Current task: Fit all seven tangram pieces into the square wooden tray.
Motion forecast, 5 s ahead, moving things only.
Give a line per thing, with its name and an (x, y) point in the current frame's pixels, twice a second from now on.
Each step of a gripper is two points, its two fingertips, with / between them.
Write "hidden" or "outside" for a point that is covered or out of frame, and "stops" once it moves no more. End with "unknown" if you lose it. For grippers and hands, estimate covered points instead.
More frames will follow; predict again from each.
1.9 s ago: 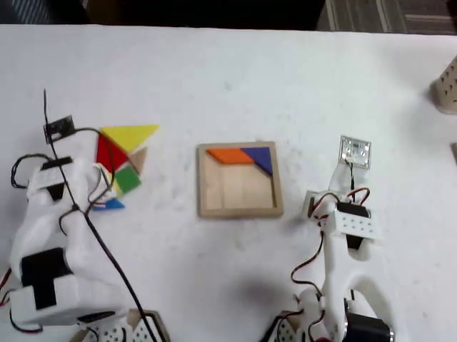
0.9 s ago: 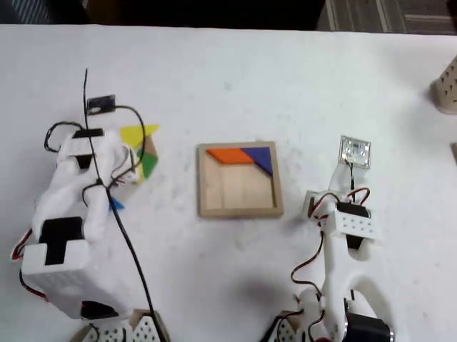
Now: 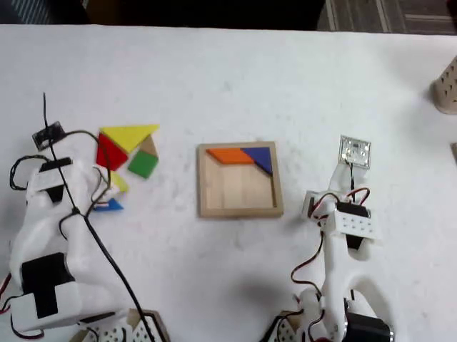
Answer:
small blue triangle: (108, 205) (104, 194) (106, 192) (107, 193) (108, 194) (108, 194) (108, 194) hidden hidden (104, 193) (105, 193)
left gripper: (125, 188)/(91, 203) (130, 185)/(93, 199) (125, 183)/(93, 197) (126, 189)/(92, 182) (141, 205)/(104, 181) (136, 207)/(101, 182) (124, 197)/(101, 182) (121, 205)/(96, 181) (113, 198)/(96, 181) (116, 193)/(93, 185) (125, 195)/(97, 185)

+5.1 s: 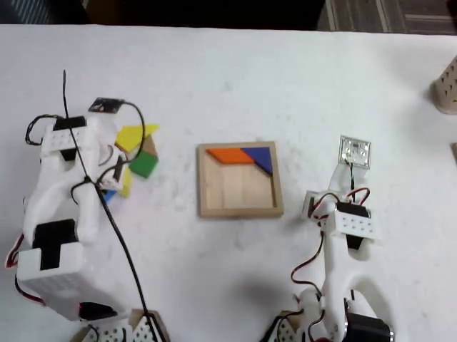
left gripper: (126, 195)/(99, 185) (133, 192)/(97, 187) (121, 192)/(97, 188) (121, 197)/(97, 191) (122, 192)/(99, 188) (148, 187)/(128, 181) (184, 191)/(165, 181) (234, 208)/(214, 192) (261, 220)/(242, 201) (255, 219)/(241, 205) (252, 203)/(238, 189)

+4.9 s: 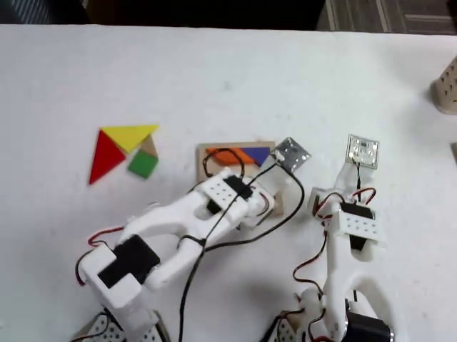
small blue triangle: hidden hidden (251, 185) (253, 185) (255, 185) hidden hidden hidden hidden (270, 196) (271, 197)
left gripper: (254, 205)/(240, 191) (243, 194)/(229, 182) (238, 186)/(225, 176) (243, 185)/(230, 175) (249, 184)/(236, 174) (255, 192)/(242, 181) (262, 202)/(249, 190) (266, 209)/(253, 196) (257, 204)/(244, 192) (250, 196)/(237, 185) (257, 198)/(244, 187)

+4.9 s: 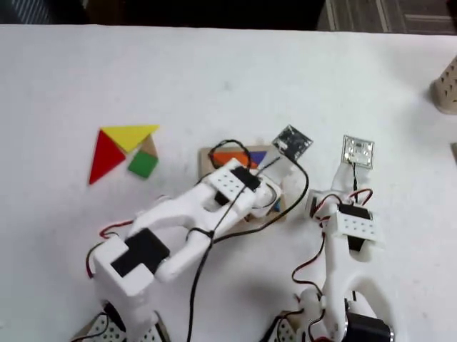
small tan triangle: (149, 147) (149, 147) hidden hidden hidden (157, 145) (157, 145) (157, 145) (159, 147) (161, 144) (174, 149)
left gripper: (263, 199)/(250, 188) (234, 191)/(220, 181) (146, 162)/(127, 160) (167, 149)/(129, 148) (168, 149)/(135, 148) (170, 148)/(142, 147) (169, 146)/(143, 146) (168, 144)/(143, 146) (169, 145)/(146, 146) (171, 140)/(149, 142) (185, 144)/(164, 145)

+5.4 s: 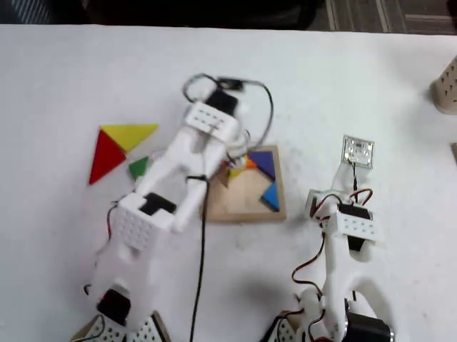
small tan triangle: (224, 176) (225, 192) (224, 194) (223, 196) hidden hidden hidden hidden hidden (230, 185) (237, 188)
left gripper: (234, 175)/(216, 168) (237, 190)/(218, 182) (239, 190)/(216, 184) (236, 192)/(214, 186) (227, 198)/(211, 190) (237, 202)/(221, 190) (235, 200)/(221, 187) (233, 201)/(219, 188) (238, 197)/(224, 184) (219, 190)/(205, 178) (228, 188)/(214, 177)

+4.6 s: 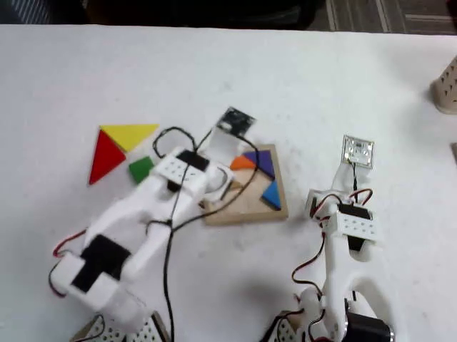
small tan triangle: (230, 185) (239, 188) (242, 188) hidden hidden hidden hidden hidden (243, 170) stops
left gripper: (214, 188)/(200, 177) (231, 188)/(217, 177) (229, 187)/(215, 176) (243, 205)/(229, 192) (249, 196)/(235, 183) (250, 182)/(236, 170) (238, 192)/(224, 181) (239, 188)/(225, 176) (234, 180)/(219, 168) (175, 167)/(152, 161) (152, 165)/(120, 169)

